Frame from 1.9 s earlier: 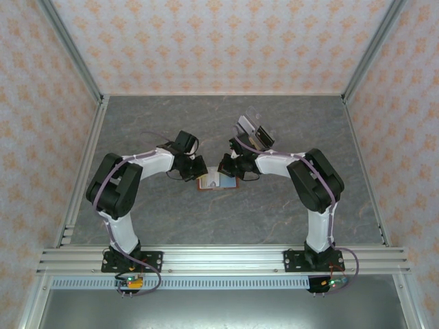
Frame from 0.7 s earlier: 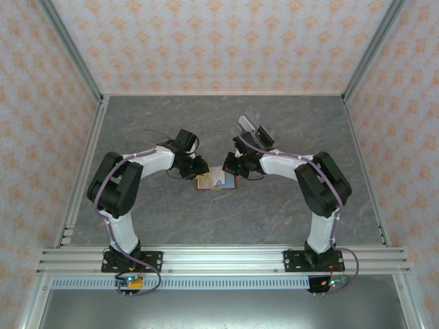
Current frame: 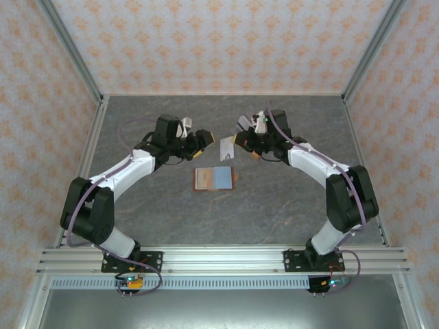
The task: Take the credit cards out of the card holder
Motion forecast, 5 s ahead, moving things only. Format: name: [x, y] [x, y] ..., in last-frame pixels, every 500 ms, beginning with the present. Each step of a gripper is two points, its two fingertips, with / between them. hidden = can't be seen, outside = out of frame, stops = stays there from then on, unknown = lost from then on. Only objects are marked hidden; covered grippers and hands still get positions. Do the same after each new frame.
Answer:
white credit card: [227, 149] [221, 136] [224, 132] [223, 130] [234, 119] [244, 119] [246, 125] [246, 127] [246, 127] hidden hidden
robot's left gripper: [204, 149]/[214, 141] [217, 138]/[220, 134] [222, 133]/[222, 133] [221, 129]/[221, 129] [195, 150]/[208, 137] [180, 159]/[199, 146] [180, 159]/[199, 146] [181, 159]/[200, 146] [181, 160]/[199, 147] [169, 166]/[188, 153] [160, 170]/[179, 156]
robot's right gripper: [233, 141]/[233, 141] [228, 129]/[228, 129] [227, 122]/[228, 126] [226, 126]/[226, 126] [238, 117]/[238, 117] [244, 113]/[244, 113] [245, 120]/[245, 120] [245, 119]/[246, 119] [243, 120]/[250, 117] [228, 134]/[241, 132] [210, 170]/[218, 169]

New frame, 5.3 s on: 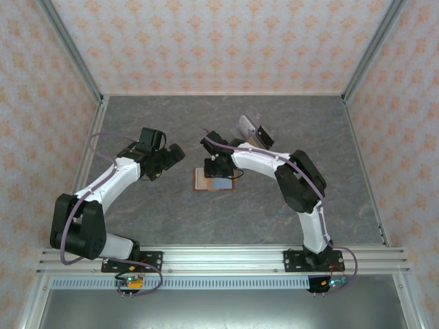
orange credit card: [205, 178] [206, 178] [207, 178] [207, 178] [207, 178] [209, 177] [211, 175] [215, 173] [220, 171] stops
robot's left gripper: [161, 170]/[180, 156] [165, 172]/[183, 158] [174, 172]/[188, 160] [193, 175]/[199, 171] [197, 177]/[202, 174] [199, 177]/[203, 174] [203, 174]/[204, 173] [209, 171]/[213, 167] [220, 166]/[226, 160] stops
robot's right gripper: [209, 175]/[216, 175] [209, 174]/[215, 174] [213, 173]/[215, 173] [214, 173]/[214, 173] [214, 173]/[214, 173] [214, 173]/[214, 173] [215, 172]/[218, 172] [218, 159]/[224, 161] [233, 153]/[238, 155] stops

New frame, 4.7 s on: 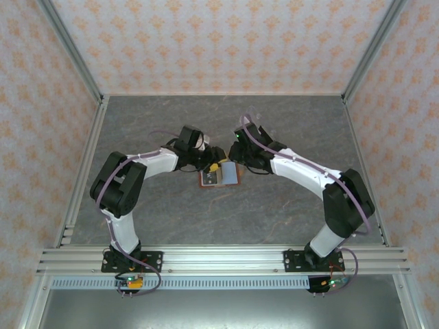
orange credit card: [220, 171] [223, 173] [224, 173] [223, 173] [222, 173] [217, 170] [211, 168] [208, 162] [214, 143] [217, 133] [218, 134]
robot's left gripper: [220, 166]/[227, 160] [218, 166]/[224, 161] [214, 168]/[219, 164] [214, 172]/[219, 168] [216, 173]/[219, 170] [217, 172]/[218, 172] [211, 170]/[211, 170] [201, 158]/[201, 158] [207, 141]/[207, 141] [211, 132]/[211, 132] [208, 138]/[211, 133]
robot's right gripper: [233, 153]/[238, 155] [231, 160]/[234, 161] [228, 166]/[232, 167] [227, 169]/[232, 170] [227, 170]/[231, 171] [227, 170]/[231, 171] [227, 170]/[231, 171] [217, 148]/[230, 151] [218, 134]/[230, 142] [218, 132]/[221, 136] [223, 136]/[223, 136]

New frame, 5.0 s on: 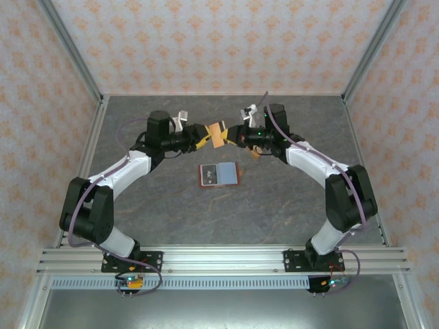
orange credit card: [218, 134] [240, 139] [255, 143] [256, 145] [256, 145] [256, 146] hidden [256, 146] stops
robot's left gripper: [208, 138]/[211, 133] [185, 157]/[201, 144] [175, 160]/[194, 148] [176, 161]/[195, 149] [178, 164]/[196, 152] [174, 165]/[193, 153] [165, 167]/[185, 156] [168, 168]/[187, 158] [188, 172]/[201, 166] [202, 172]/[205, 170] [202, 170]/[206, 169]
robot's right gripper: [222, 136]/[222, 136] [250, 131]/[250, 131] [257, 144]/[257, 144] [257, 146]/[257, 146] [254, 147]/[258, 145] [251, 134]/[264, 131] [218, 155]/[231, 155] [212, 170]/[219, 172] stops

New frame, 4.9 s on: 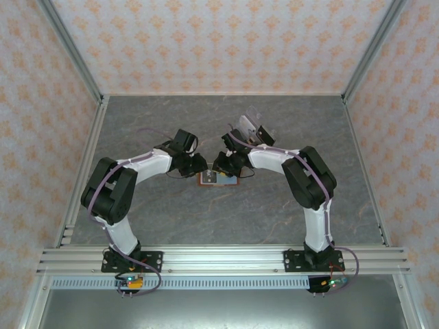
black credit card: [209, 173] [210, 173] [211, 173] [212, 173] [212, 173] [212, 173] [212, 173] [212, 173] [213, 171] [216, 172] [218, 172]
robot's right gripper: [215, 170]/[220, 172] [215, 170]/[220, 172] [217, 170]/[220, 172] [219, 168]/[222, 170] [218, 171]/[221, 173] [218, 174]/[221, 176] [217, 175]/[219, 176] [217, 175]/[218, 176] [217, 173]/[218, 174] [222, 173]/[222, 173] [224, 174]/[224, 174]

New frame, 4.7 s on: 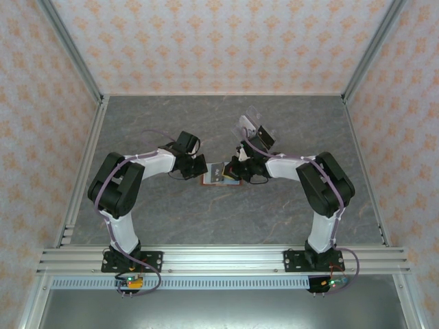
black credit card: [217, 173] [218, 172] [219, 172] [220, 171] [220, 171] [227, 168] [243, 143] [261, 129] [265, 134] [266, 137] [267, 138]
robot's left gripper: [205, 172]/[205, 172] [209, 168]/[209, 168] [210, 171]/[210, 171] [210, 171]/[210, 171] [210, 171]/[210, 171] [209, 171]/[210, 171] [198, 156]/[208, 151] [165, 161]/[186, 151] [164, 164]/[185, 154] stops
robot's right gripper: [224, 174]/[224, 174] [224, 174]/[224, 174] [225, 173]/[225, 173] [225, 172]/[228, 173] [224, 171]/[227, 173] [230, 169]/[230, 169] [243, 143]/[243, 143] [266, 125]/[266, 125] [268, 129]/[268, 129] [268, 133]/[268, 133] [268, 132]/[271, 130]

